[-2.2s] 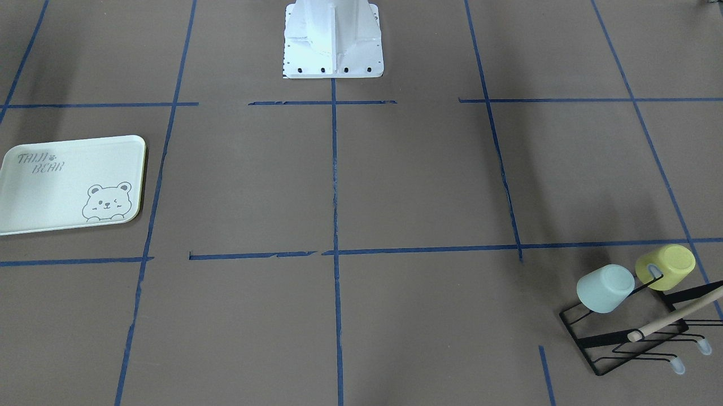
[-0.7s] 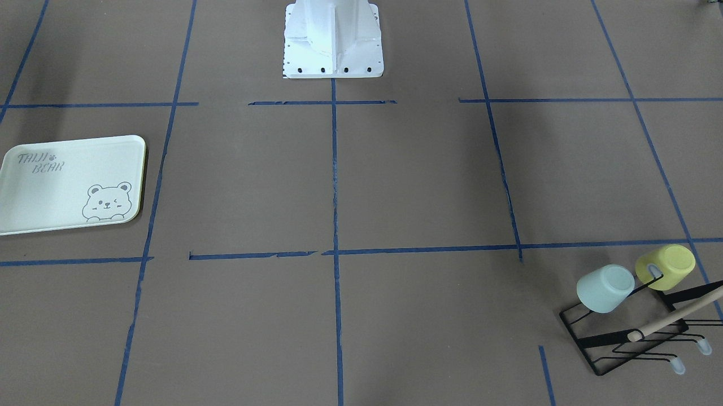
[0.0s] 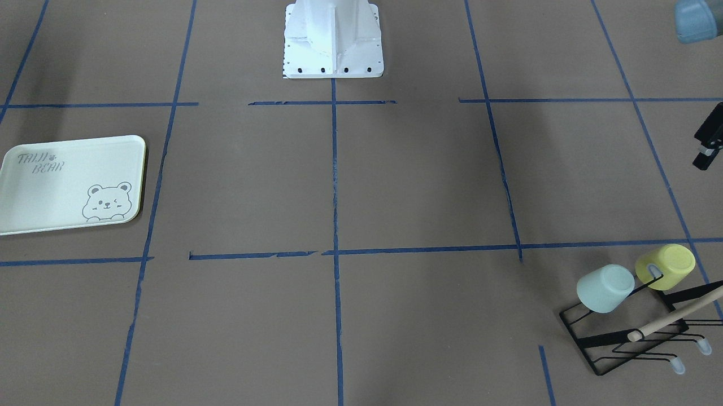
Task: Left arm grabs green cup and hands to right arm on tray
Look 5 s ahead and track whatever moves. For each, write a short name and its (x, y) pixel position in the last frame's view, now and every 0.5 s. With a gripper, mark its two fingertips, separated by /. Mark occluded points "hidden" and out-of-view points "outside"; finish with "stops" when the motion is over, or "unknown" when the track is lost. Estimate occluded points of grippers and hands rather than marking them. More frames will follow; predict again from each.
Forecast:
robot's left gripper: outside/(702, 167) (668, 199)/(622, 204) (640, 238)/(594, 248) (654, 258)/(608, 271) (650, 275)/(604, 288) (638, 278)/(594, 290) (634, 281)/(591, 292) stops

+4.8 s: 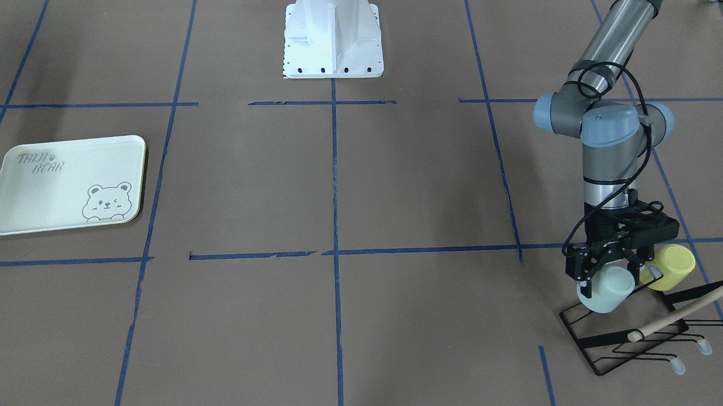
pale green cup: (606, 289) (615, 288) (624, 288) (633, 286) (642, 262) (593, 241) (510, 222) (436, 195) (387, 146) (349, 106) (346, 91)
robot's left gripper: (633, 285)/(589, 296) (629, 289)/(593, 298) (637, 292)/(605, 300) (662, 284)/(628, 292) (678, 258)/(642, 265) (650, 245)/(620, 250) (539, 227)/(517, 229) (445, 200)/(429, 199) (386, 160)/(374, 150) (356, 115)/(349, 98) (349, 93)/(346, 73)
robot's right gripper: outside outside outside outside outside outside outside (48, 123)/(16, 140) (97, 84)/(76, 110) (174, 43)/(166, 79) (254, 11)/(254, 50)

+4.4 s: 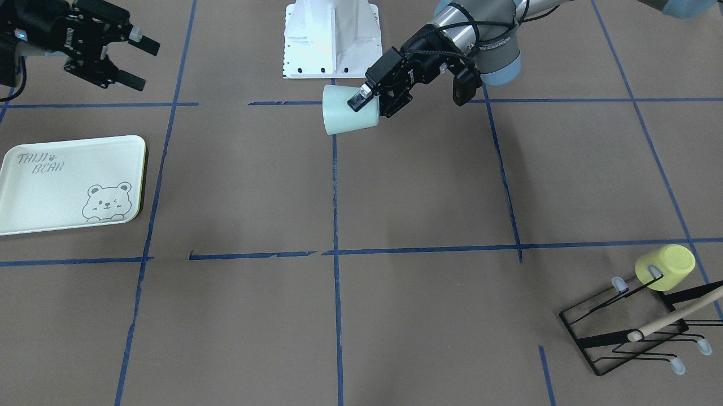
pale green cup: (350, 109) (347, 94) (343, 79) (339, 65) (333, 58) (331, 55) stops
robot's left gripper: (360, 124)/(351, 108) (351, 97)/(347, 77) (348, 87)/(344, 68) (344, 82)/(339, 64) (338, 77)/(334, 59) (336, 74)/(331, 56) (336, 68)/(332, 50) stops
robot's right gripper: (153, 52)/(140, 86) (236, 17)/(236, 56) (285, 4)/(286, 43) (298, 9)/(298, 47) (301, 16)/(300, 53) (319, 16)/(315, 53) (323, 20)/(318, 55) (324, 23)/(320, 54) (329, 35)/(327, 47) stops

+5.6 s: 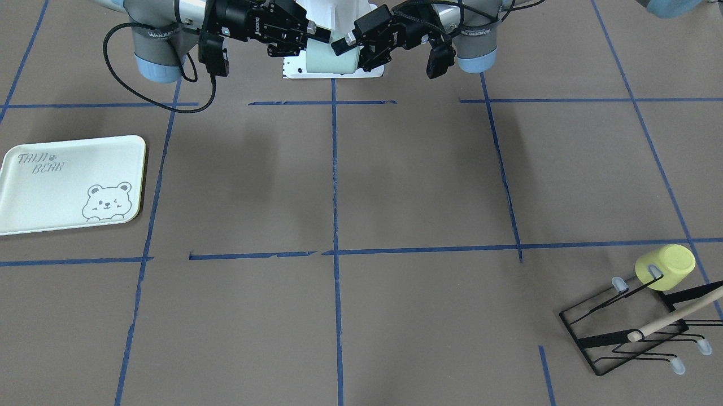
pale green cup: (331, 52) (331, 52) (331, 52) (331, 50) (330, 49) (330, 47) (326, 52) (301, 88) (259, 119) (193, 143) (132, 147)
robot's left gripper: (337, 69)/(333, 50) (337, 69)/(333, 51) (337, 69)/(333, 51) (341, 69)/(335, 43) (341, 69)/(335, 42) (360, 93)/(355, 64) (405, 146)/(397, 123) (478, 190)/(453, 182) (602, 176)/(566, 171) (717, 143)/(665, 136) outside
robot's right gripper: (330, 38)/(327, 48) (331, 36)/(329, 46) (331, 36)/(330, 44) (332, 38)/(331, 40) (331, 35)/(331, 37) (330, 33)/(330, 34) (330, 31)/(330, 32) (316, 65)/(316, 66) (272, 116)/(270, 117) (210, 135)/(208, 136) (111, 133)/(109, 133)

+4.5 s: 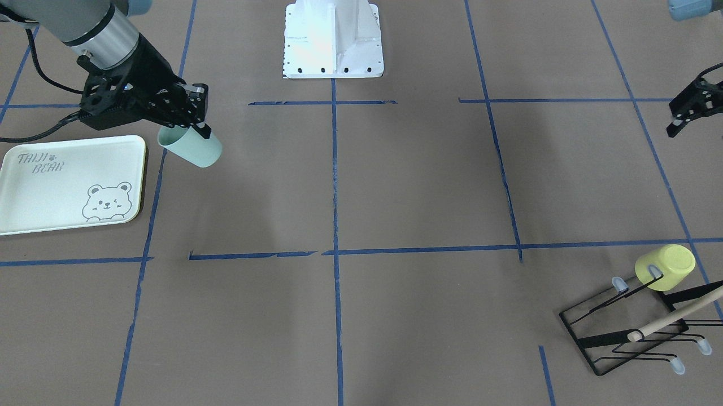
pale green cup: (190, 144) (129, 147) (68, 149) (14, 152) (37, 163) (53, 166) (61, 167) stops
robot's left gripper: outside/(671, 134) outside outside outside outside outside outside outside outside outside outside
robot's right gripper: (206, 135)/(204, 136) (105, 133)/(102, 133) (21, 128)/(19, 129) (41, 149)/(39, 149) (68, 160)/(66, 160) (76, 163)/(74, 163) (85, 166)/(72, 167) (95, 158)/(51, 163) (26, 140)/outside outside outside

